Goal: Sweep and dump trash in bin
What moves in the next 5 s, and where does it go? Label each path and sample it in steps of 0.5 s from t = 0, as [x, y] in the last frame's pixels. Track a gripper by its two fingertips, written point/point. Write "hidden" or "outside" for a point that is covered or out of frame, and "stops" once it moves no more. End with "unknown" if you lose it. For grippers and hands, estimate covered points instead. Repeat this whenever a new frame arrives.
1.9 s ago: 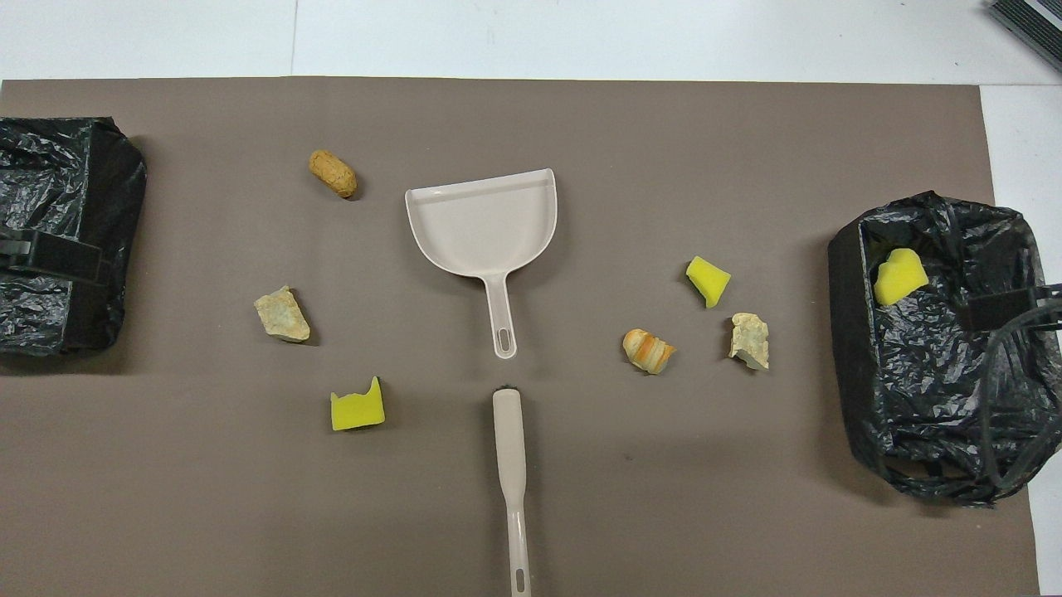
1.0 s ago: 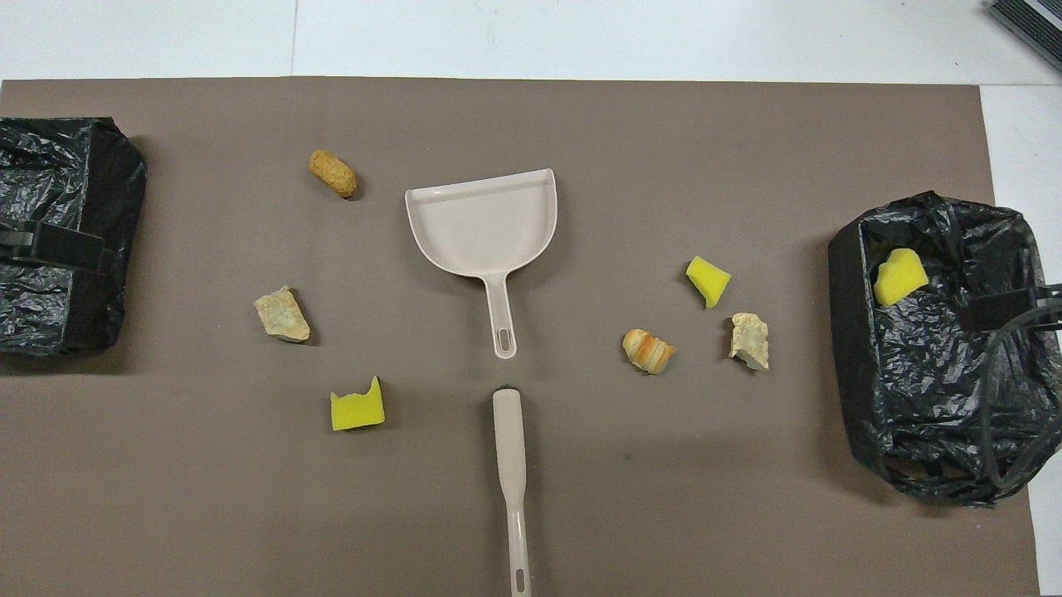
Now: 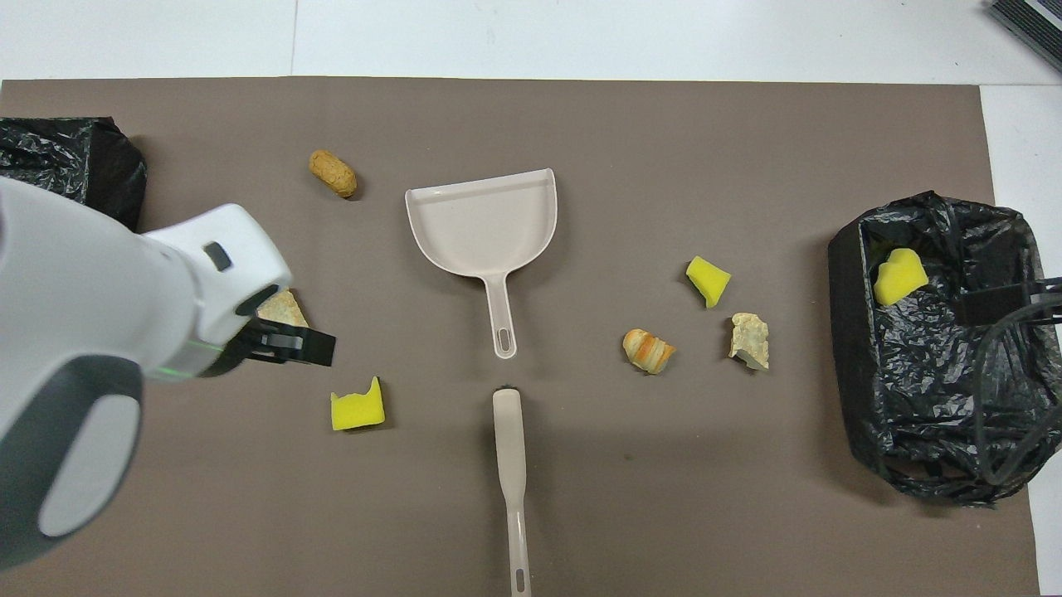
beige hand brush: [513, 489] [513, 489] [513, 489] [513, 489] [513, 489] [503, 492] [470, 487] [393, 439] [333, 384] [274, 268] [232, 160]
robot's left gripper: [319, 352]/[233, 341] [461, 447]/[382, 437] [543, 520]/[469, 515] [539, 528]/[473, 524] [539, 533]/[480, 528] [515, 540]/[497, 538] [467, 527]/[449, 523] [380, 467]/[361, 461] [280, 376]/[261, 368] [213, 243]/[197, 232] [202, 167]/[188, 153]
robot's right gripper: [1059, 303]/[961, 312] [889, 250]/[806, 262] [720, 215]/[646, 222] [617, 219]/[549, 222] [543, 264]/[481, 276] [521, 289]/[463, 305] [528, 294]/[471, 311] [529, 291]/[475, 307] [529, 290]/[482, 303] [519, 298]/[483, 309] [516, 305]/[496, 310]

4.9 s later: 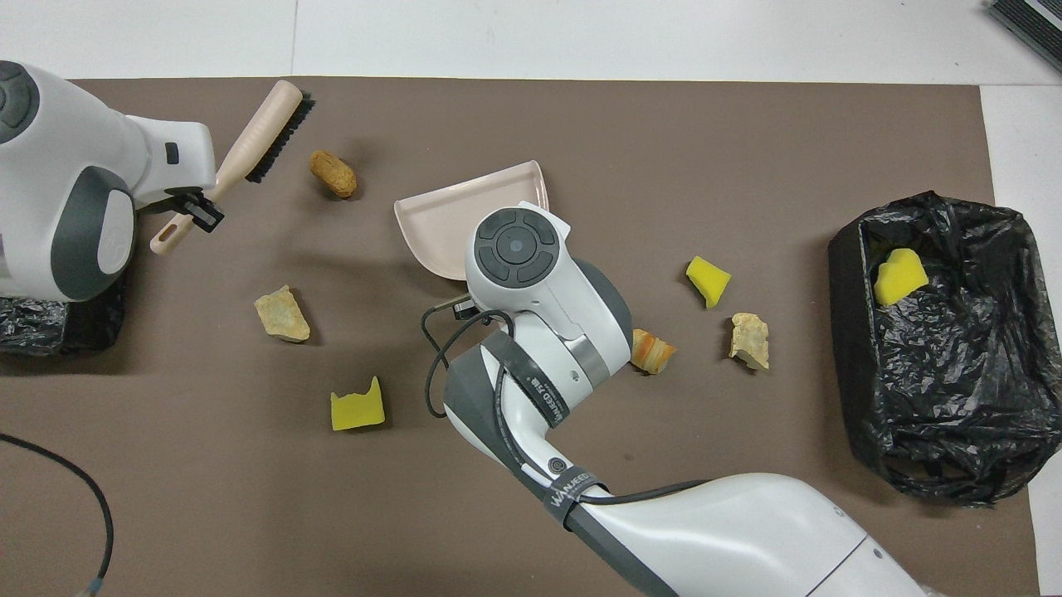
beige dustpan: [478, 237] [491, 242] [509, 264] [510, 289] [511, 309] [516, 314] [522, 319] stops
beige hand brush: [232, 166] [229, 133] [268, 161] [281, 241] [287, 308] [256, 301] [209, 333] [189, 370] [254, 374] [327, 378] [301, 416]
brown bread roll: [334, 172] [334, 172] [340, 185] [354, 264] [365, 332] [365, 329] [365, 328] [365, 328] [382, 328] [425, 328] [428, 328]
pale bread wedge: [282, 313] [282, 313] [282, 313] [282, 314] [279, 318] [280, 318] [281, 318] [282, 317] [313, 319] [370, 319] [372, 318]
robot's left gripper: [204, 174]/[190, 161] [214, 157]/[203, 143] [235, 173]/[231, 157] [240, 241]/[238, 224] [237, 320]/[236, 303] [200, 333]/[189, 318] [143, 382]/[124, 376] [206, 410]/[186, 408] [327, 412]/[309, 412] [345, 410]/[326, 413] [316, 468]/[297, 479]
robot's right gripper: [513, 304]/[494, 309] [573, 298]/[554, 308] [595, 292]/[584, 311] [592, 308]/[587, 329] [591, 312]/[587, 333] [596, 318]/[592, 339] [605, 324]/[601, 345] stops

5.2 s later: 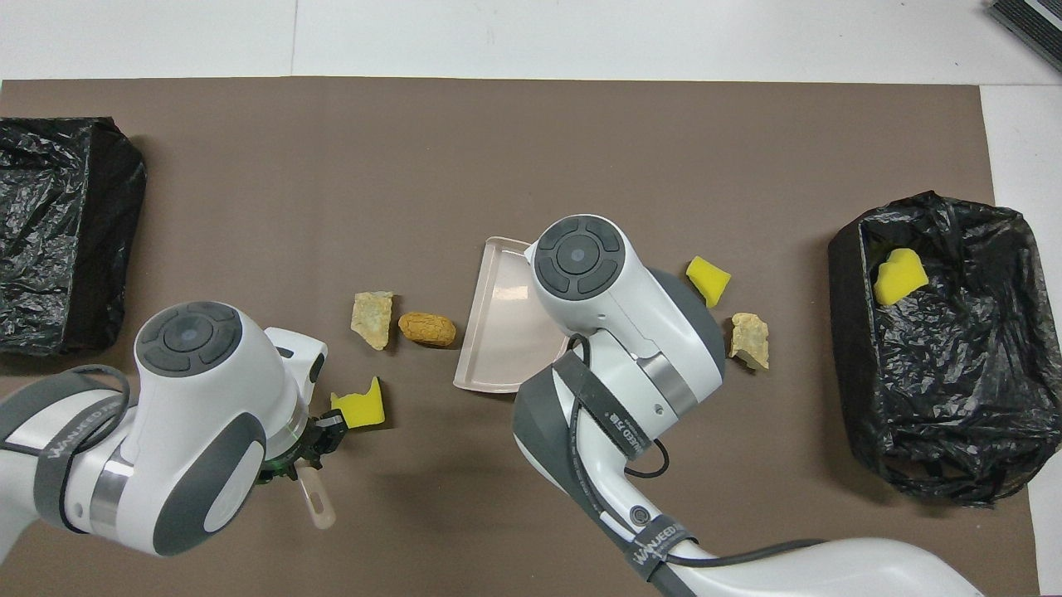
beige dustpan: [526, 320] [526, 325] [526, 325] [526, 325] [532, 324] [533, 322] [534, 320] [550, 307] [586, 290] [672, 272] [888, 293]
beige hand brush: [289, 433] [350, 436] [374, 370] [384, 358] [467, 392] [474, 404] [469, 413] [458, 407] [441, 418] [420, 443] [459, 510]
brown bread roll: [428, 328] [428, 328] [436, 324] [447, 325] [536, 354] [552, 352] [557, 344] [573, 330] [609, 319] [700, 303] [916, 324]
pale bread wedge: [372, 318] [372, 318] [399, 292] [419, 289] [524, 310] [539, 310] [541, 306] [558, 293] [596, 277] [683, 260] [892, 279]
jagged yellow sponge piece: [357, 408] [384, 390] [420, 355] [432, 353] [506, 359] [515, 359] [513, 358] [528, 349] [562, 337] [647, 323] [858, 344]
robot's left gripper: [335, 487]/[318, 499] [405, 430]/[390, 441] [393, 398]/[375, 403] [383, 392]/[365, 394] [481, 431]/[463, 429] [501, 437]/[482, 437] [482, 453]/[462, 455] [467, 446]/[447, 449] [454, 453]/[434, 456] [429, 486]/[409, 487] [458, 553]/[438, 553]
robot's right gripper: [605, 321]/[603, 342] [606, 321]/[604, 342] [606, 321]/[604, 342] [607, 321]/[605, 342] [614, 320]/[613, 341] [614, 320]/[613, 341] [615, 320]/[613, 341] [634, 308]/[631, 328] [682, 294]/[679, 316] [788, 274]/[786, 297] [1014, 288]/[1015, 312]

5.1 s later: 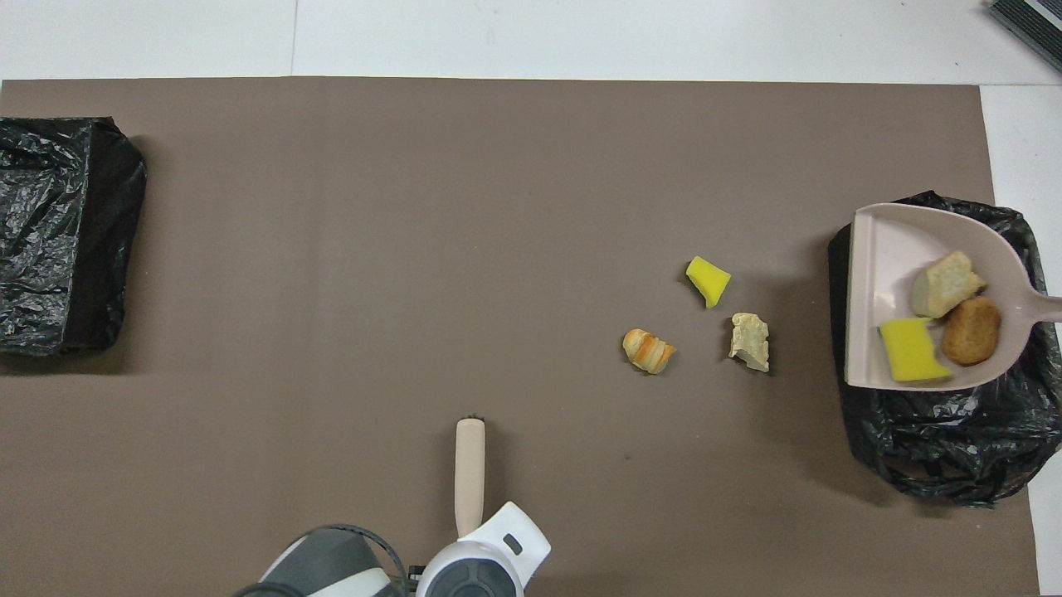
beige dustpan: [944, 298] [1001, 298] [999, 309] [1012, 325] [1030, 322] [852, 249] [695, 239] [598, 249] [526, 260] [474, 271] [477, 271]
brown bread roll: [972, 330] [1031, 325] [905, 328] [896, 335] stops
pale bread wedge: [946, 284] [1002, 282] [890, 285] [891, 285] [889, 287] hidden hidden [889, 287] stops
jagged yellow sponge piece: [913, 350] [964, 350] [906, 369] [903, 377] stops
yellow sponge chunk: hidden [899, 277] [910, 275] [923, 279] [923, 279] hidden hidden [923, 279] stops
robot's left gripper: [474, 570]/[455, 570] [482, 585]/[464, 584] [489, 581]/[456, 580] [479, 508]/[411, 505] [353, 402]/[277, 394] [214, 328]/[130, 316] [130, 295]/[34, 280] [135, 275]/[41, 261] [137, 278]/[43, 263] [129, 276]/[33, 261] [129, 274]/[32, 259]
robot's right gripper: outside outside outside outside outside [936, 303]/[914, 324] [713, 328]/[687, 335] [576, 328]/[553, 328] [499, 346]/[478, 345] [483, 342]/[462, 342] [485, 345]/[464, 344]

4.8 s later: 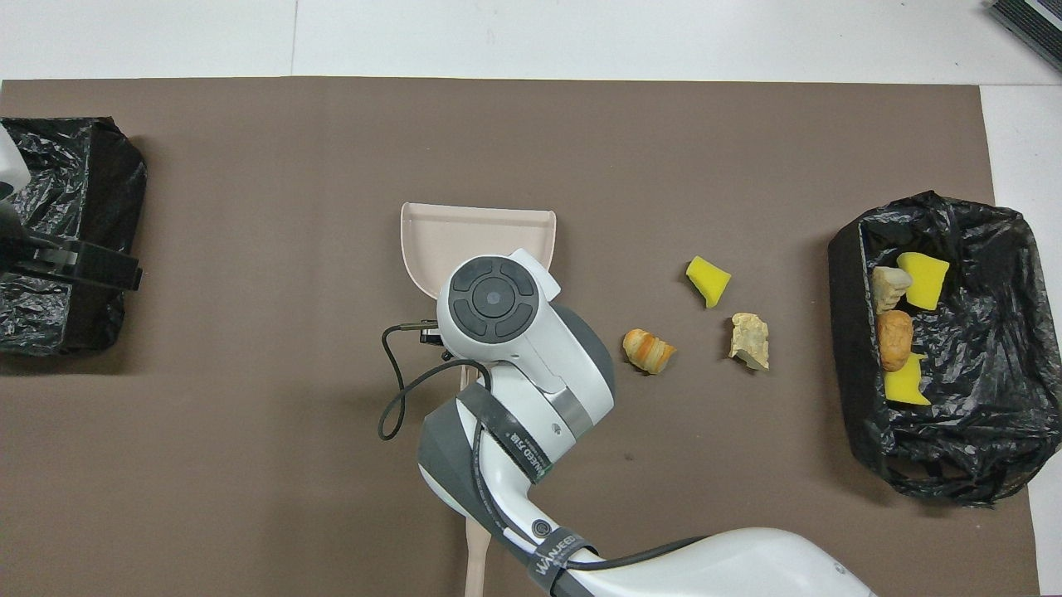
beige dustpan: [476, 269] [478, 273] [478, 274] [478, 274] [478, 274] [478, 274] [478, 274] [482, 259] [451, 229] [425, 225] [420, 237]
beige hand brush: [480, 536] [480, 536] [480, 536] [480, 536] [480, 536] [480, 536] [480, 536] [479, 536] [477, 537] [492, 534] [561, 501]
robot's left gripper: [129, 276]/[32, 261] [133, 267]/[36, 251] [147, 264]/[52, 247] [291, 243]/[207, 224] [464, 263]/[397, 254] [491, 324]/[430, 314] [497, 350]/[442, 340] [471, 340]/[451, 335] [402, 296]/[384, 284] [340, 275]/[330, 255] [327, 274]/[321, 252]
robot's right gripper: [485, 343]/[464, 342] [491, 344]/[459, 344] [510, 336]/[444, 335] [525, 428]/[450, 428] [523, 580]/[448, 582] [509, 595]/[439, 591] [508, 583]/[443, 576] [492, 578]/[457, 574] [480, 579]/[462, 577] [483, 584]/[466, 582] [552, 561]/[533, 558]

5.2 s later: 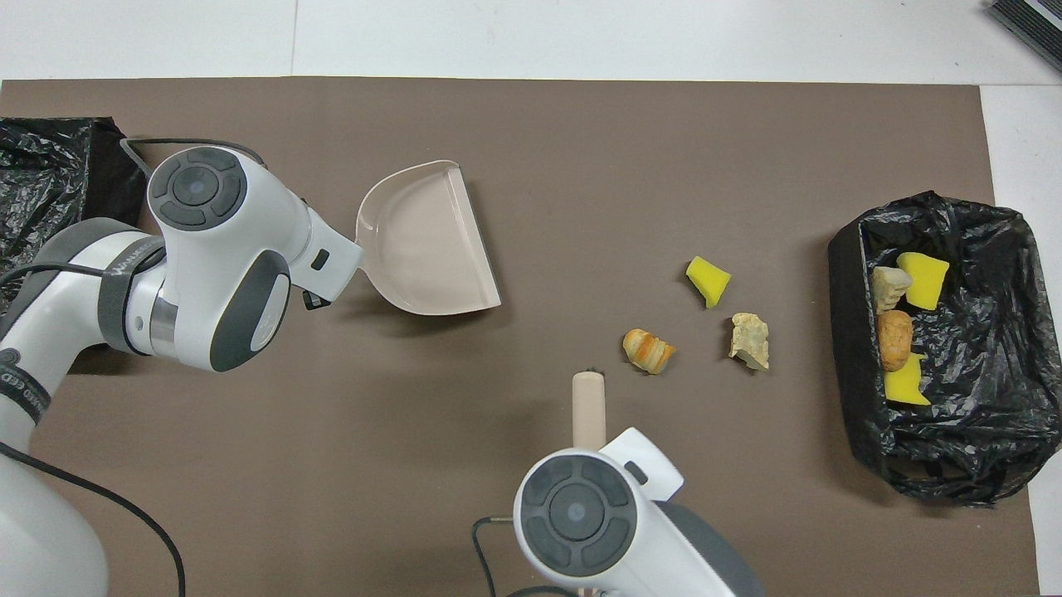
beige dustpan: [418, 242] [438, 262] [462, 275] [475, 281] [476, 283] [475, 290] [461, 304] [434, 321] [445, 351] [452, 375] [450, 376]
beige hand brush: [589, 488] [696, 387] [795, 341] [789, 363] [759, 369] [671, 380] [598, 383] [604, 392] [615, 429] [608, 457] [544, 456]
orange striped croissant: [649, 350] [649, 350] [649, 350] [649, 350] [642, 350] [607, 361] [555, 383] [552, 382] [552, 382] [545, 383] [521, 385]
pale bread chunk: [748, 340] hidden [748, 340] [748, 340] [723, 347] [644, 378] [582, 417] [580, 414] [579, 414] [567, 416] [523, 426]
small yellow sponge wedge: [709, 280] [709, 280] [709, 280] [709, 280] [691, 275] [650, 267] [639, 274] stops
robot's left gripper: [327, 274]/[322, 253] [346, 279]/[343, 257] [373, 291]/[371, 270] [389, 306]/[385, 285] [391, 310]/[386, 289] [389, 320]/[384, 299] [376, 319]/[373, 297] [346, 350]/[346, 327] [359, 381]/[361, 359] stops
robot's right gripper: [601, 528]/[581, 526] [707, 416]/[688, 418] [819, 363]/[800, 368] [816, 379]/[799, 386] [749, 394]/[734, 400] [656, 410]/[641, 416] [603, 407]/[587, 412] [641, 427]/[624, 430] [689, 502]/[671, 502] [618, 488]/[602, 488] [548, 487]/[530, 486]

